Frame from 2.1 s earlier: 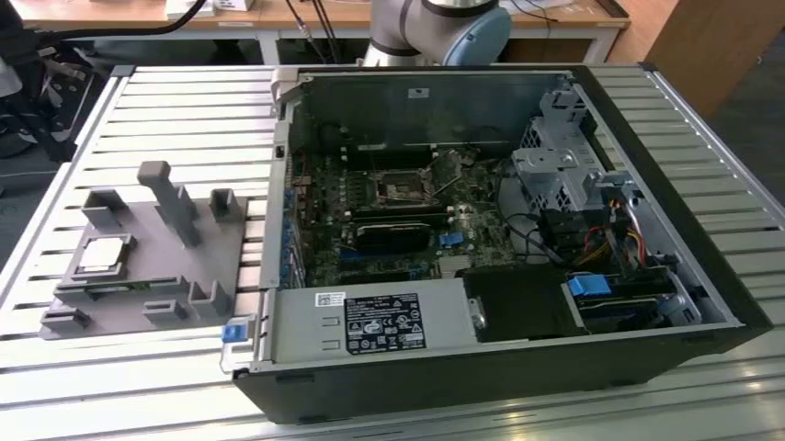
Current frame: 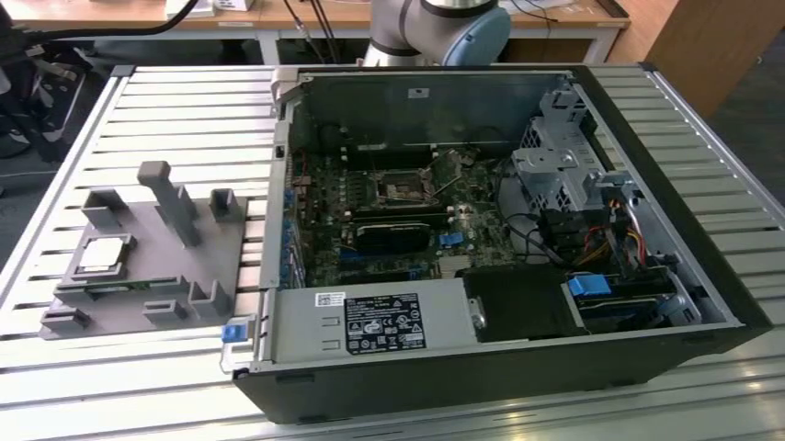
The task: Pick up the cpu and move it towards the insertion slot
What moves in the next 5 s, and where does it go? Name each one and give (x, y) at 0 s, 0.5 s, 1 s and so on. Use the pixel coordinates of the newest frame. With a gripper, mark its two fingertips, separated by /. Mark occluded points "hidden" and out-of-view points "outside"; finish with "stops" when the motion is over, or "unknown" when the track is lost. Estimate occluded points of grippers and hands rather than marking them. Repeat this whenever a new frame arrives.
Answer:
gripper: (57, 154)/(56, 154) (55, 154)/(54, 155) (53, 155)/(52, 155) (51, 156)/(50, 156) (47, 157)/(47, 157) (46, 158)/(45, 158) (47, 161)/(43, 161) (59, 165)/(34, 166) (72, 169)/(25, 171) (76, 172)/(24, 175) (76, 175)/(24, 178)

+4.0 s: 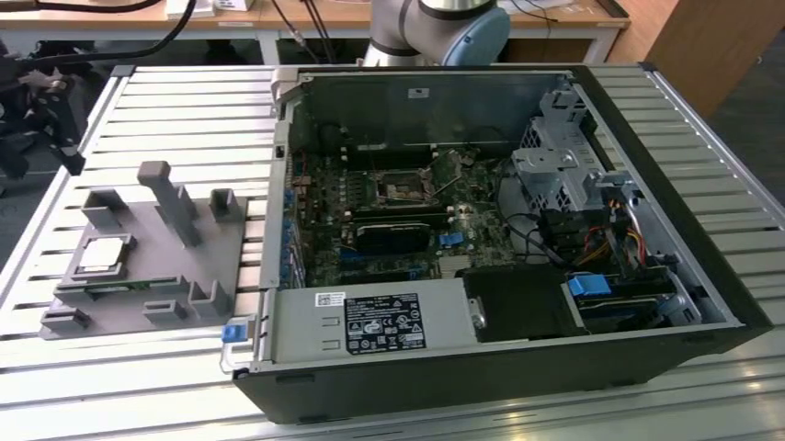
gripper: (72, 169)/(25, 171) (76, 172)/(24, 175) (76, 175)/(24, 178) (77, 177)/(25, 180) (79, 180)/(27, 183) (80, 182)/(29, 185) (82, 184)/(31, 187) (83, 186)/(33, 189) (84, 188)/(34, 192) stops

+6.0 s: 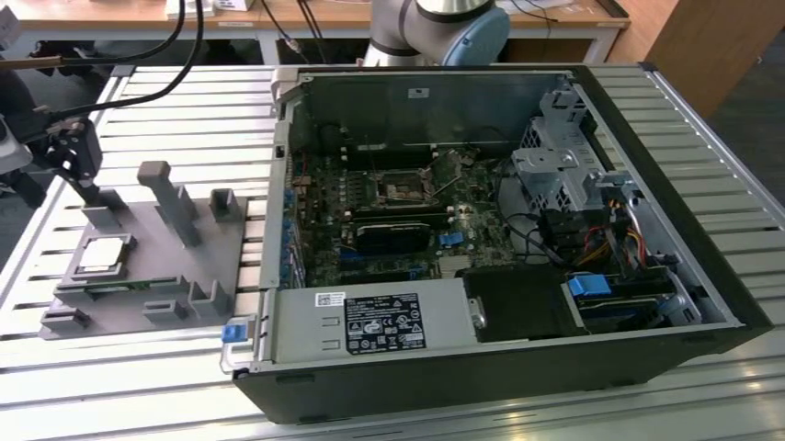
gripper: (89, 197)/(40, 200) (90, 198)/(41, 202) (91, 200)/(42, 203) (92, 201)/(44, 205) (93, 202)/(45, 206) (94, 204)/(46, 207) (95, 205)/(47, 208) stops

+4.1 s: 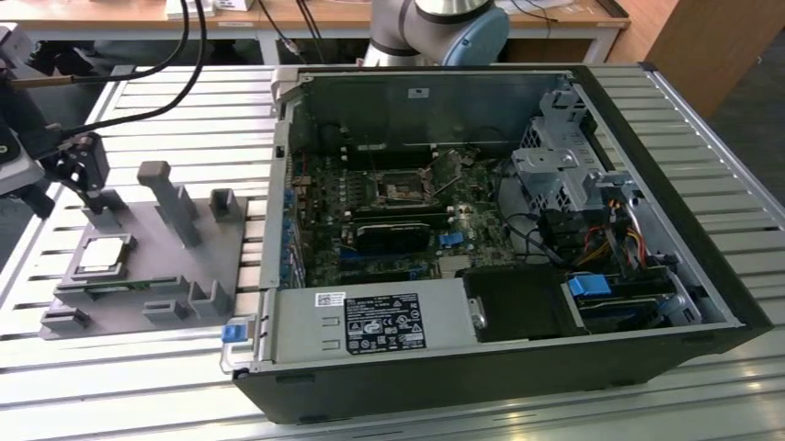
gripper: (96, 207)/(49, 211) (97, 208)/(50, 212) (98, 209)/(51, 213) (98, 210)/(52, 214) (99, 212)/(52, 215) (100, 213)/(53, 216) (101, 214)/(55, 218) (102, 215)/(56, 219) stops

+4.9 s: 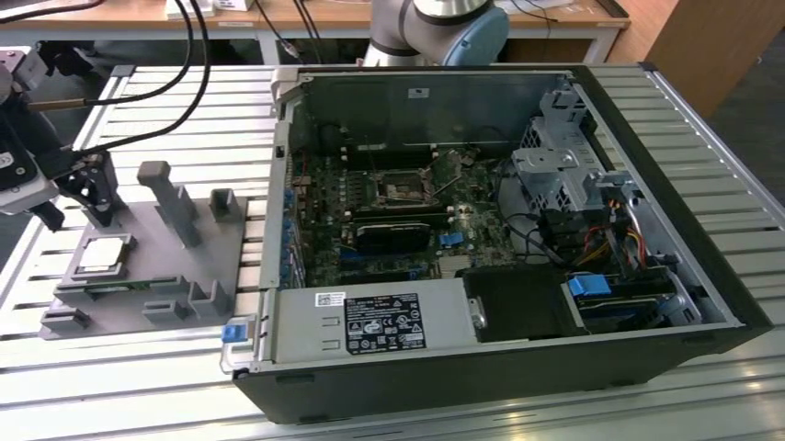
gripper: (105, 220)/(59, 223) (106, 221)/(61, 225) (107, 223)/(62, 227) (108, 225)/(63, 228) (109, 227)/(64, 230) (110, 228)/(65, 232) (111, 232)/(67, 236) stops

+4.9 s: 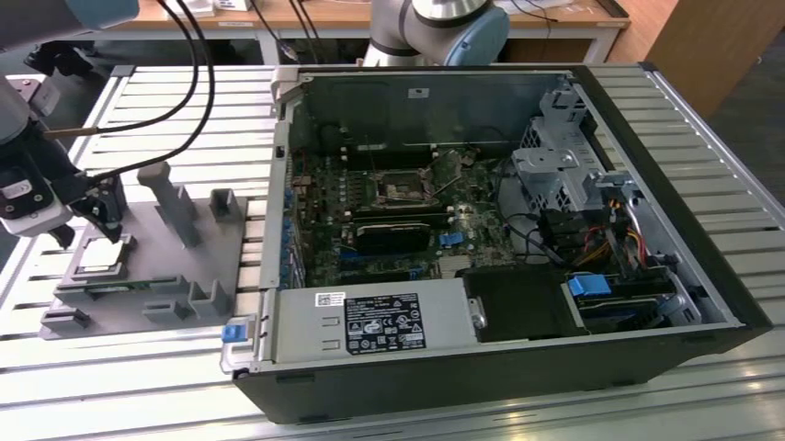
gripper: (114, 236)/(70, 240) (114, 238)/(70, 241) (113, 239)/(70, 243) (116, 240)/(67, 244) (117, 244)/(69, 248) (119, 246)/(70, 251) (123, 248)/(69, 252) (125, 248)/(72, 252) stops

